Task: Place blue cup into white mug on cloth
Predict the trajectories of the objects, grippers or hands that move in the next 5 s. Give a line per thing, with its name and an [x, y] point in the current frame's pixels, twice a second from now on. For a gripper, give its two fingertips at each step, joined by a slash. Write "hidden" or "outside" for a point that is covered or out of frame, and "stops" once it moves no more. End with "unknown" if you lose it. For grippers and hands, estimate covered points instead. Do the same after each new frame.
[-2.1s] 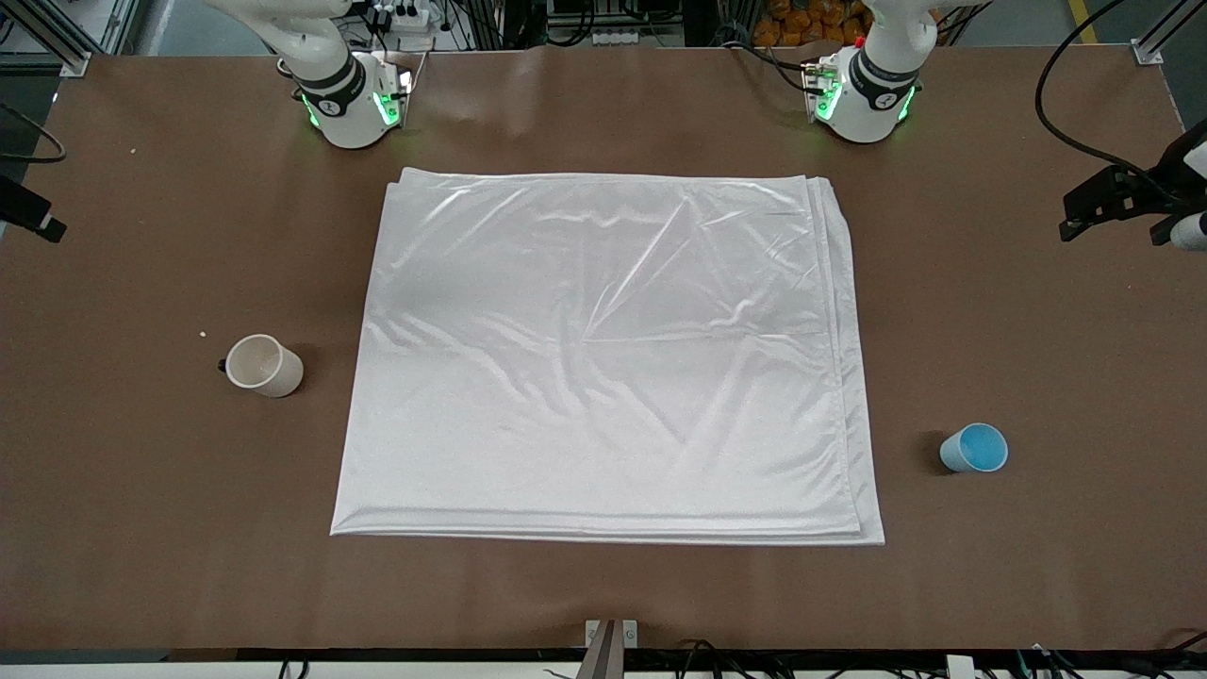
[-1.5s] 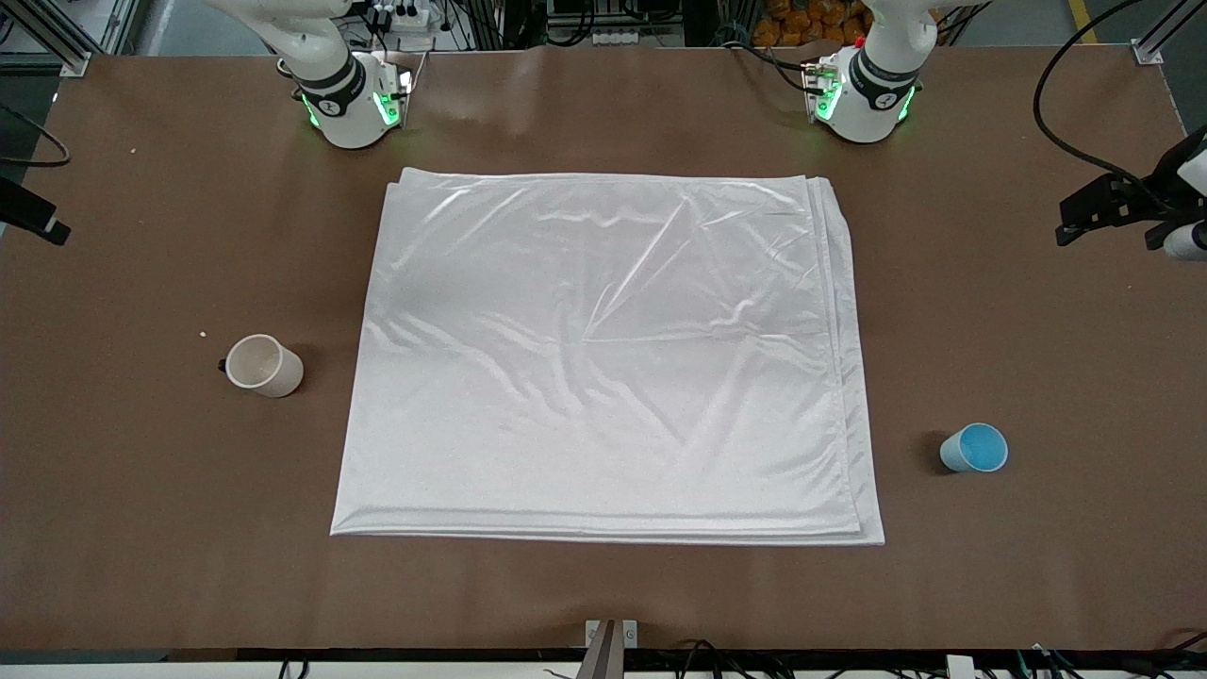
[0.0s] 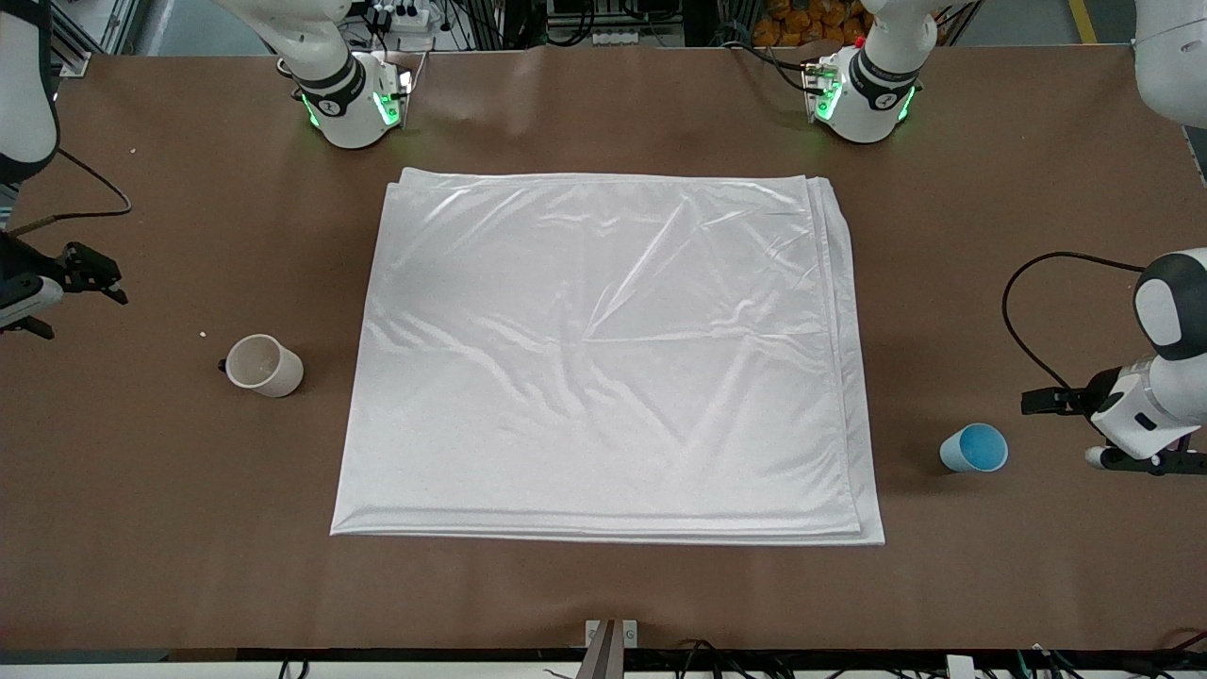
white mug: [264, 366] [264, 366] [264, 366] [264, 366] [264, 366] [264, 366] [264, 366] [268, 370] [314, 371] [387, 365] [460, 360]
blue cup: [975, 449] [975, 449] [975, 449] [975, 449] [968, 450] [972, 456] [976, 455] [940, 452] [880, 445] [822, 432] [764, 419]
robot's left gripper: [1027, 409]/[1088, 412] [1009, 419]/[1068, 422] [994, 430]/[1051, 433] [986, 445]/[1042, 447] [970, 455]/[996, 453] [984, 457]/[987, 457] [1006, 456]/[1009, 455] [953, 450]/[956, 449] [910, 447]/[912, 447] [857, 437]/[859, 436] [782, 418]/[784, 416]
robot's right gripper: [53, 331]/[121, 300] [87, 367]/[136, 321] [124, 386]/[155, 334] [157, 398]/[170, 345] [186, 396]/[196, 347] [204, 393]/[214, 347] [221, 382]/[225, 364] [218, 385]/[220, 376] [259, 388]/[261, 377] [334, 383]/[336, 372] [415, 371]/[417, 360]

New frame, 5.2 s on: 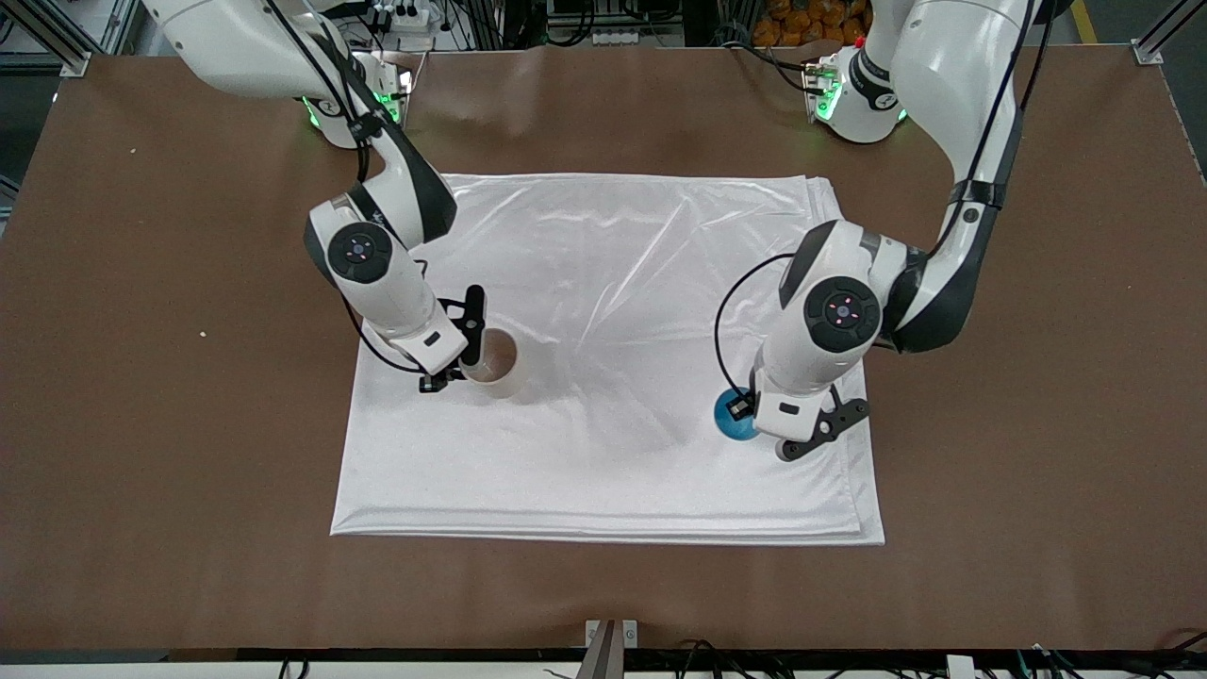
white mug: [490, 358] [539, 360] [573, 359] stops
blue cup: [739, 413] [700, 397] [667, 382] [632, 363] [594, 348] [575, 344] [573, 349] stops
robot's left gripper: [753, 406]/[756, 405] [709, 389]/[712, 387] [684, 375]/[686, 373] [657, 361]/[659, 360] [613, 342]/[615, 341] [594, 335]/[596, 334] [592, 333]/[595, 332] [594, 342]/[596, 341] [580, 353]/[612, 339] [610, 394]/[658, 369] [720, 447]/[773, 424]
robot's right gripper: [446, 378]/[447, 368] [508, 372]/[509, 362] [525, 368]/[526, 358] [524, 384]/[527, 354] [482, 396]/[494, 346] [414, 388]/[439, 337] [304, 371]/[348, 322] [218, 366]/[277, 323] [153, 329]/[225, 293] [105, 300]/[179, 277] [77, 283]/[153, 274]

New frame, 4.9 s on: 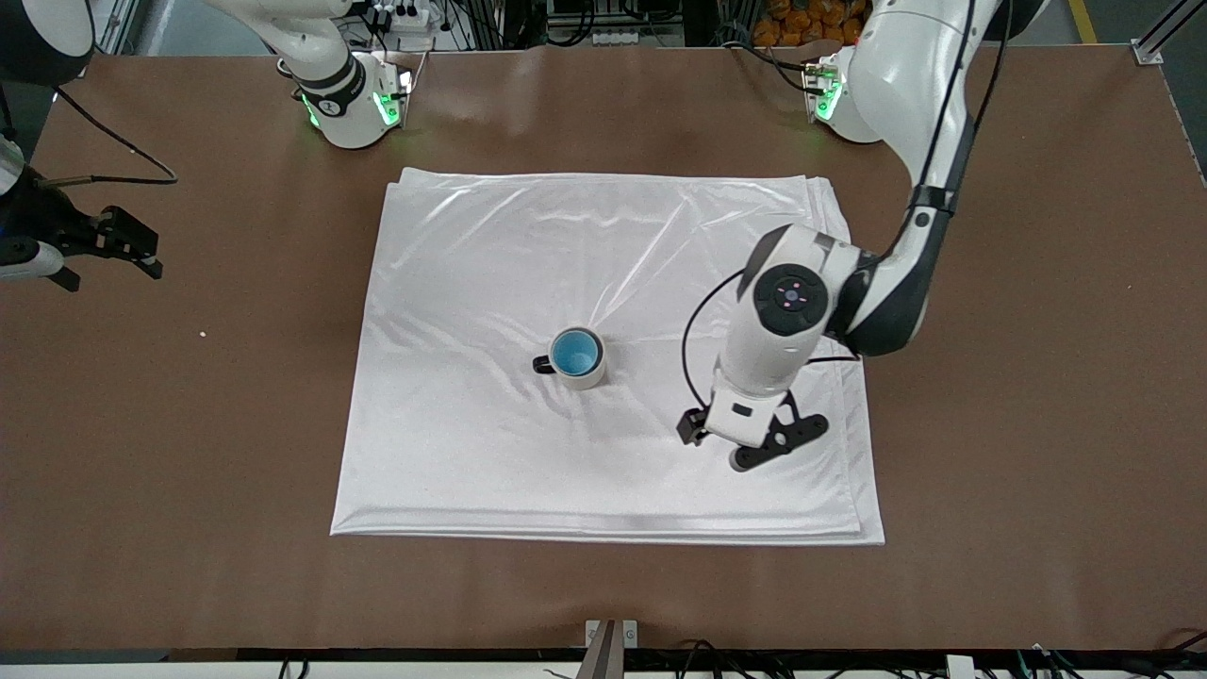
robot's left gripper: [696, 439]/[748, 416] [863, 476]/[918, 453] [978, 476]/[1037, 458] [977, 373]/[1037, 357] [950, 276]/[1014, 265] [1005, 233]/[1078, 223] [1018, 246]/[1094, 239] [1023, 222]/[1102, 223] [1030, 219]/[1109, 219] [1040, 228]/[1121, 226] [1035, 236]/[1114, 234]
robot's right gripper: [81, 284]/[156, 273] [45, 283]/[122, 279] [35, 278]/[110, 281] [40, 267]/[116, 271] [50, 265]/[126, 271] [46, 265]/[122, 271] [43, 264]/[118, 270] stops

